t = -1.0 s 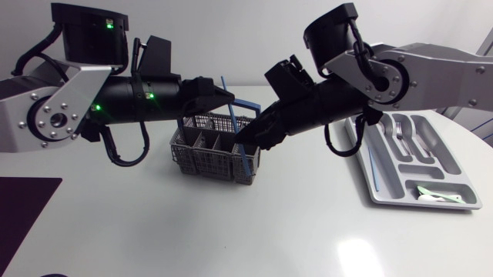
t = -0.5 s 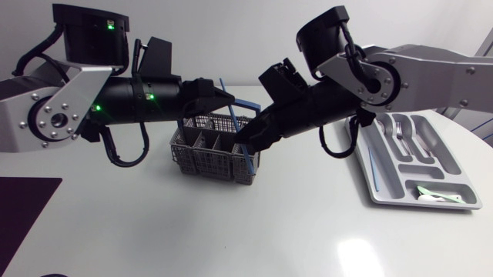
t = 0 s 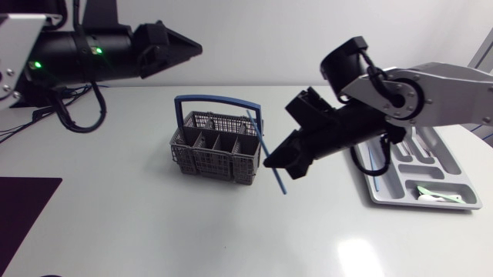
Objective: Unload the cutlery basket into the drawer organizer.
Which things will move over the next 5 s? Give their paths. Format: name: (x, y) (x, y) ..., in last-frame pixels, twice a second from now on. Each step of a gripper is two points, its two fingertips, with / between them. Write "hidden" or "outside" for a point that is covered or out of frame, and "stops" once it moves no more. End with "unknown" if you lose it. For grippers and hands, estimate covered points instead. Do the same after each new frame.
blue chopstick: (266, 152) (374, 158) (427, 169) (402, 155) (378, 165) (373, 170) stops
robot's left gripper: (197, 61)/(210, 54) (143, 66)/(159, 71) (136, 101)/(152, 113) (148, 115)/(163, 134) (151, 129)/(159, 158) (157, 135)/(160, 163) (164, 130)/(167, 155) (161, 133)/(165, 156) (169, 148)/(173, 167) (186, 157)/(189, 177) (170, 159)/(175, 180)
robot's right gripper: (257, 165)/(257, 164) (370, 171)/(370, 171) (431, 182)/(431, 182) (399, 160)/(400, 159) (376, 167)/(377, 167) (359, 161)/(377, 159) (309, 159)/(327, 144) (234, 139)/(257, 123) (194, 145)/(219, 129) (194, 140)/(219, 124) (188, 151)/(208, 136)

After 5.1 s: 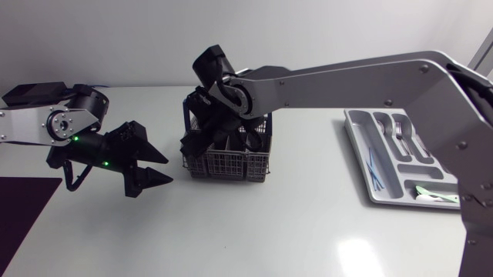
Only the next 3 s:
robot's left gripper: (168, 161)/(173, 181) (164, 168)/(169, 188) (161, 170)/(166, 191) (160, 172)/(165, 193) (161, 174)/(165, 196) (161, 177)/(165, 199) (163, 180)/(167, 202)
robot's right gripper: (189, 151)/(207, 136) (190, 147)/(197, 141) (192, 147)/(194, 145) (193, 148)/(193, 148) (195, 149)/(195, 149) (197, 145)/(197, 145) (204, 139)/(204, 139)

